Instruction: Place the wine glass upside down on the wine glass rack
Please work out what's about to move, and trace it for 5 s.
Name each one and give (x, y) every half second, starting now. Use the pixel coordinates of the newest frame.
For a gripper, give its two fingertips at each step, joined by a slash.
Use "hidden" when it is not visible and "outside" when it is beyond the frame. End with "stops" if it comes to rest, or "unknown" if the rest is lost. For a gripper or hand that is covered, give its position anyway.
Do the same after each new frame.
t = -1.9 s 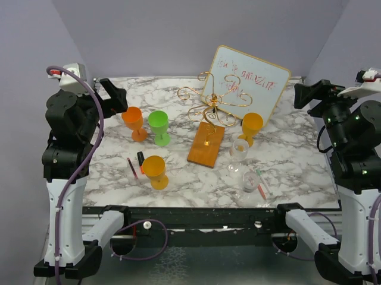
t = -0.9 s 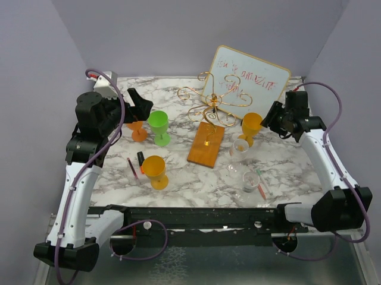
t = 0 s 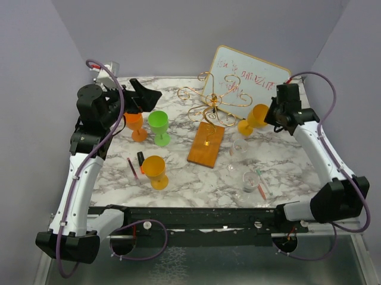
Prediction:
yellow plastic wine glass: (255, 119) (275, 98) (295, 78) (292, 75) (283, 80) (280, 82) (276, 84) (247, 66) (201, 76) (175, 100) (172, 114)
robot's left gripper: (143, 92)/(161, 92) (162, 88)/(176, 89) (207, 84)/(219, 84) (248, 80)/(259, 79) (258, 64)/(264, 60) (266, 63)/(268, 62) (266, 61)/(266, 61) (252, 45)/(252, 45) (201, 54)/(201, 54) (177, 85)/(177, 86) (178, 100)/(179, 100)
robot's right gripper: (268, 119)/(269, 119) (299, 107)/(299, 108) (313, 90)/(313, 90) (305, 84)/(305, 84) (296, 88)/(296, 88) (289, 88)/(289, 88) (284, 90)/(288, 90) (283, 98)/(292, 100) (267, 82)/(278, 82) (231, 81)/(234, 78) (206, 81)/(207, 83)

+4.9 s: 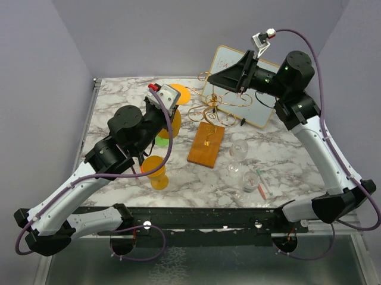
yellow plastic wine glass: (172, 114) (171, 116) (170, 118) (165, 109) (163, 106) (163, 109) (162, 113) (153, 101) (142, 85) (151, 71) (172, 73)
robot's left gripper: (178, 100)/(179, 100) (175, 102)/(175, 102) (176, 106)/(176, 106) (151, 111)/(174, 120) (144, 120)/(160, 118) (153, 118)/(161, 115) (160, 112)/(162, 112) (164, 101)/(164, 101) (156, 79)/(156, 79) (164, 61)/(164, 61) (178, 63)/(178, 63)
robot's right gripper: (208, 79)/(210, 82) (182, 96)/(183, 98) (177, 98)/(177, 98) (174, 96)/(174, 96) (170, 96)/(170, 96) (170, 101)/(170, 101) (171, 107)/(171, 107) (171, 107)/(173, 106) (191, 96)/(197, 92) (208, 99)/(216, 95) (207, 102)/(216, 99)

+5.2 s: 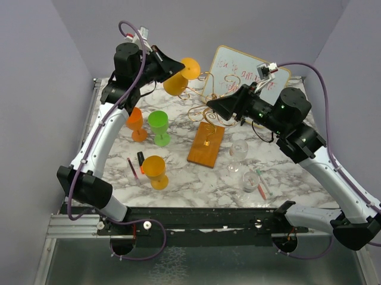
yellow plastic wine glass: (180, 78) (191, 90) (200, 88) (205, 87) (203, 84) (201, 83) (198, 90) (202, 93) stops
robot's left gripper: (183, 64)/(183, 64) (192, 74)/(192, 74) (199, 72)/(199, 72) (202, 67)/(202, 67) (199, 65)/(199, 65) (197, 63)/(197, 63) (194, 72)/(194, 72) (190, 81)/(195, 73) (164, 79)/(174, 69) (127, 97)/(148, 95) (128, 115)/(149, 112)
robot's right gripper: (208, 102)/(217, 99) (214, 103)/(223, 101) (214, 103)/(223, 102) (212, 103)/(222, 103) (213, 103)/(222, 103) (213, 103)/(223, 103) (213, 103)/(223, 103) (215, 103)/(225, 104) (228, 108)/(239, 107) (257, 118)/(272, 120) (246, 143)/(258, 147)

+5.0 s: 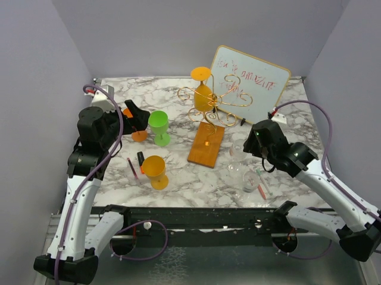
clear wine glass: (238, 154) (235, 151) (231, 148) (218, 148) (203, 139) (194, 118) (189, 79) (180, 58) (162, 63) (154, 65) (151, 63)
robot's left gripper: (128, 115)/(149, 112) (127, 113)/(147, 109) (128, 112)/(147, 108) (125, 120)/(143, 113) (122, 115)/(142, 110) (114, 96)/(133, 88) (118, 82)/(131, 71) (141, 69)/(146, 54) (146, 62)/(146, 49) (145, 56)/(144, 52) (147, 53)/(146, 50)
robot's right gripper: (246, 143)/(258, 147) (244, 145)/(250, 147) (246, 146)/(248, 147) (235, 145)/(236, 145) (217, 137)/(218, 137) (214, 108)/(214, 107) (211, 75)/(212, 75) (202, 55)/(203, 55) (183, 60)/(184, 59) (176, 62)/(177, 61) (173, 63)/(174, 62)

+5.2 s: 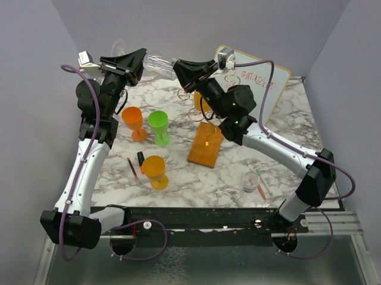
clear wine glass: (149, 61) (153, 63) (150, 61) (151, 78) (155, 93) (159, 109) (161, 112) (163, 111) (164, 111) stops
robot's left gripper: (146, 52)/(146, 49) (149, 51)/(149, 51) (145, 42)/(145, 42) (158, 74)/(158, 74) (168, 108)/(168, 108) (170, 111)/(170, 111) (167, 106)/(170, 117) (166, 101)/(173, 119) (170, 108)/(171, 112) (172, 111)/(172, 111) (169, 107)/(169, 107)
robot's right gripper: (170, 61)/(172, 60) (172, 71)/(180, 66) (192, 84)/(205, 72) (198, 89)/(210, 75) (176, 98)/(182, 93) (162, 101)/(163, 101) (165, 102)/(165, 102) (170, 102)/(170, 102) (172, 99)/(172, 99) (172, 99)/(172, 99) (183, 96)/(187, 105)

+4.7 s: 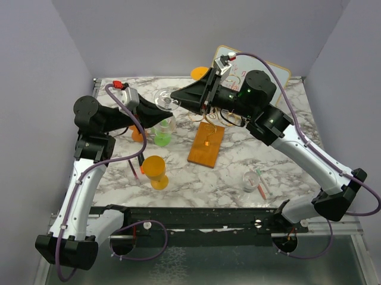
clear wine glass: (166, 111) (167, 114) (181, 117) (186, 116) (187, 112) (186, 107) (183, 104) (180, 105) stops
robot's left gripper: (172, 111)/(172, 111) (171, 107)/(171, 107) (190, 115)/(190, 115) (194, 113)/(194, 113) (194, 106)/(194, 106) (191, 100)/(191, 100) (188, 97)/(188, 97) (184, 99)/(184, 99) (185, 105)/(187, 106) (178, 105)/(188, 115) (165, 113)/(181, 124)
robot's right gripper: (172, 94)/(174, 100) (195, 94)/(200, 102) (248, 84)/(251, 88) (244, 90)/(250, 95) (247, 90)/(253, 95) (247, 90)/(253, 95) (246, 91)/(252, 96) (246, 91)/(252, 97) (245, 93)/(251, 98) (243, 96)/(250, 102) (247, 126)/(260, 129)

